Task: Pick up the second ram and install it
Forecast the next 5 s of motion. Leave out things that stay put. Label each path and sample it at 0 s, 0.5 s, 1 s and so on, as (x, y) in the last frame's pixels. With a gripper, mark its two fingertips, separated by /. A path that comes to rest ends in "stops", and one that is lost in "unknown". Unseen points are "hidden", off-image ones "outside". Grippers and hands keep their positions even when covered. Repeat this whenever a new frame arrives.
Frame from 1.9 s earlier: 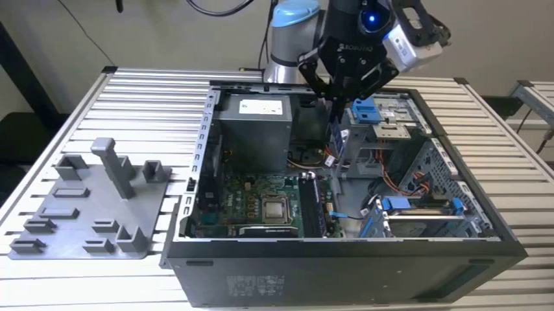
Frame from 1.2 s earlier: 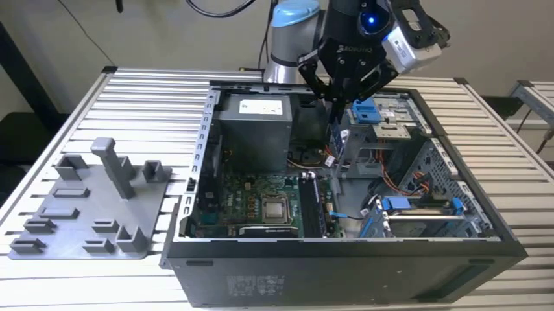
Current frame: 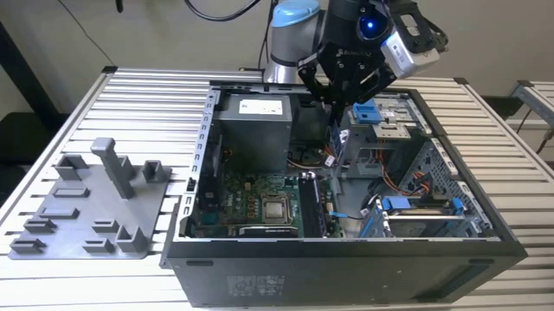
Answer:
RAM stick: (334, 134) (334, 136) (334, 139) (333, 141) (333, 142) (333, 143) stops
gripper: (334, 122)/(332, 122) (334, 124)/(331, 124) (333, 126)/(331, 126) (333, 128)/(331, 128) (333, 130)/(330, 129) (333, 130)/(330, 130) stops

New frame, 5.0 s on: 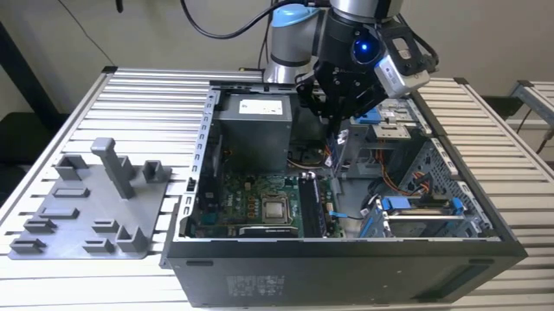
RAM stick: (332, 147) (332, 147) (331, 148) (331, 150) (331, 151) (331, 152) (331, 152) (329, 155) (328, 159) (327, 163) (326, 167)
gripper: (332, 134)/(329, 134) (331, 134)/(329, 134) (331, 135)/(329, 135) (331, 137)/(328, 137) (331, 138)/(328, 138) (331, 138)/(328, 138) (330, 139)/(328, 139) (329, 143)/(327, 143) (328, 145)/(326, 145) (326, 149)/(323, 149) (324, 152)/(322, 152)

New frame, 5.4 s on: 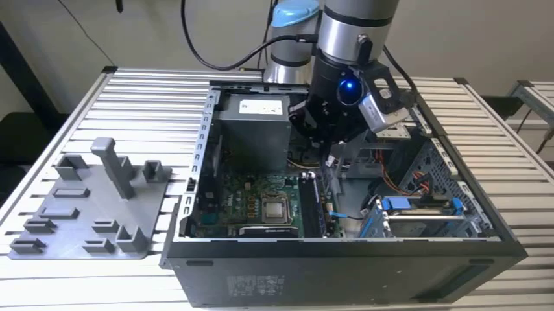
gripper: (323, 156)/(321, 156) (323, 159)/(321, 159) (323, 159)/(321, 159) (323, 160)/(320, 160) (322, 161)/(320, 161) (322, 162)/(320, 162) (322, 162)/(320, 162) (322, 162)/(320, 162) (322, 162)/(320, 162) (322, 163)/(319, 163) (320, 166)/(318, 166)

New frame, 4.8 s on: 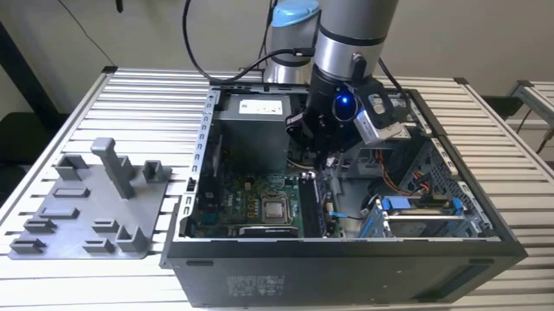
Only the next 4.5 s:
RAM stick: (321, 179) (319, 182) (317, 186) (316, 188) (314, 190) (314, 191) (313, 192) stops
gripper: (320, 165)/(318, 165) (319, 168)/(317, 168) (317, 172)/(315, 172) (316, 174)/(314, 174) (315, 176)/(313, 176) (315, 178)/(312, 178) (315, 178)/(312, 178) (314, 178)/(312, 178) (313, 180)/(311, 180) (311, 183)/(309, 183)

